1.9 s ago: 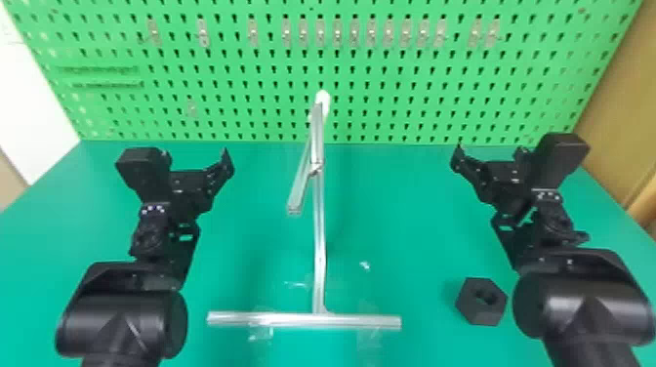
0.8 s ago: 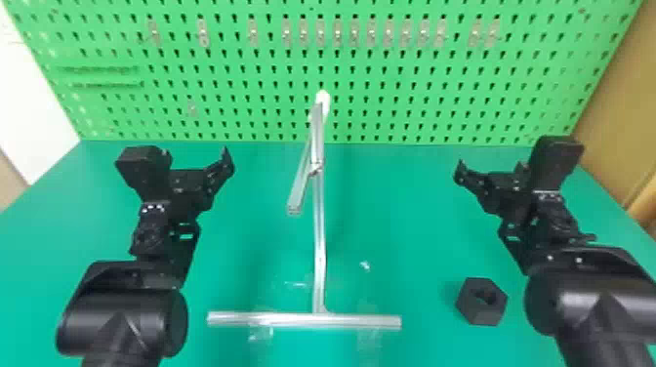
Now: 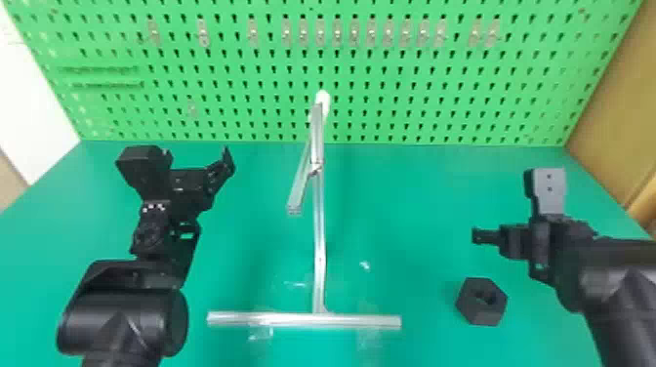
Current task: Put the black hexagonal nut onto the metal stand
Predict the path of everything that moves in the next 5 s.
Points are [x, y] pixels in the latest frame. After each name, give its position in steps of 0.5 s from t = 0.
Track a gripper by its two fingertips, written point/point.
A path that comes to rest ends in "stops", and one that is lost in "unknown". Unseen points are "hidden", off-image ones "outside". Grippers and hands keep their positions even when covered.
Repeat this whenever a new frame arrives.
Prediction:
black hexagonal nut: [482, 301] [482, 301] [482, 301] [482, 301] [482, 301] [482, 301] [483, 301] [488, 300] [490, 291] [489, 252] [491, 202]
robot's right gripper: [476, 229]/[526, 229] [484, 263]/[533, 263] [487, 278]/[536, 279] [484, 284]/[532, 285] [484, 290]/[531, 292] [484, 292]/[528, 293] [489, 292]/[517, 293] [498, 293]/[510, 293] [499, 288]/[511, 287] [500, 250]/[512, 248] [498, 193]/[512, 190]

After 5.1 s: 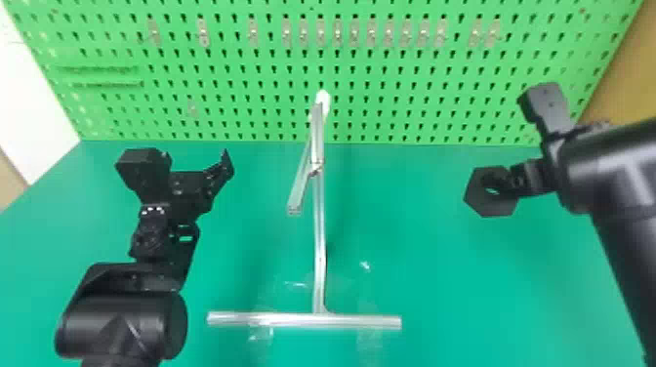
black hexagonal nut: [491, 192] [486, 144] [458, 93] [428, 75] [397, 69] [367, 64] [345, 69] [334, 79] [331, 85] [331, 82] [333, 78]
robot's right gripper: [499, 184]/[512, 180] [490, 135]/[503, 130] [466, 75]/[478, 68] [426, 64]/[436, 57] [398, 57]/[408, 50] [363, 50]/[372, 42] [336, 57]/[345, 48] [331, 69]/[339, 60] [330, 77]/[338, 68] [332, 69]/[340, 60] [338, 59]/[346, 50]

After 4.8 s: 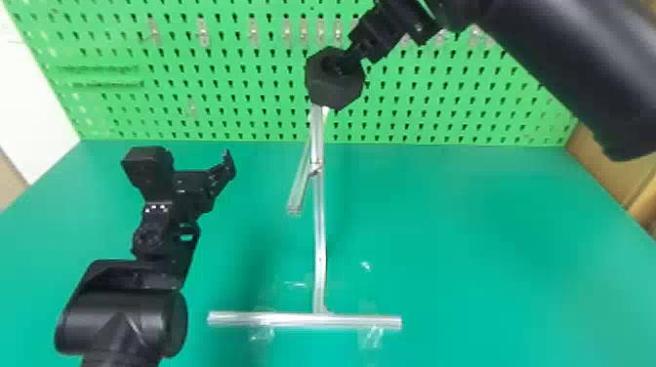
black hexagonal nut: [334, 78] [331, 78] [327, 78] [324, 81] [323, 87] [321, 94] [321, 97] [322, 100] [321, 148] stops
robot's right gripper: [335, 68]/[342, 59] [338, 49]/[347, 41] [329, 65]/[338, 58] [322, 73]/[330, 66] [320, 81]/[328, 75] [319, 87]/[327, 80] [320, 89]/[327, 83] [321, 91]/[328, 85] [316, 95]/[338, 76] [317, 93]/[348, 67] [326, 57]/[359, 36]

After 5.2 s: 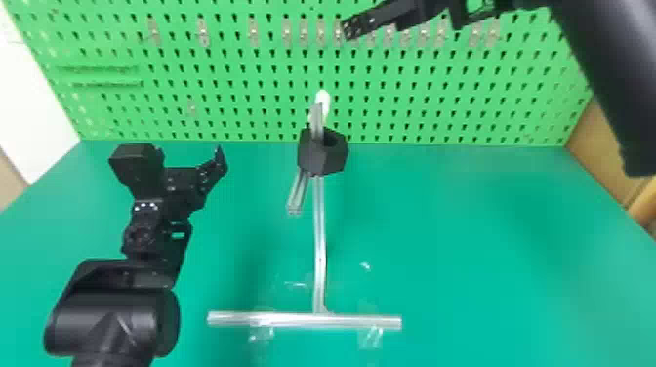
robot's right gripper: [340, 28]/[375, 11] [389, 17]/[421, 11] [412, 66]/[440, 66] [427, 109]/[461, 113] [447, 127]/[495, 132] [453, 138]/[511, 139] [448, 140]/[509, 138] [446, 144]/[504, 143] [449, 147]/[507, 150] stops

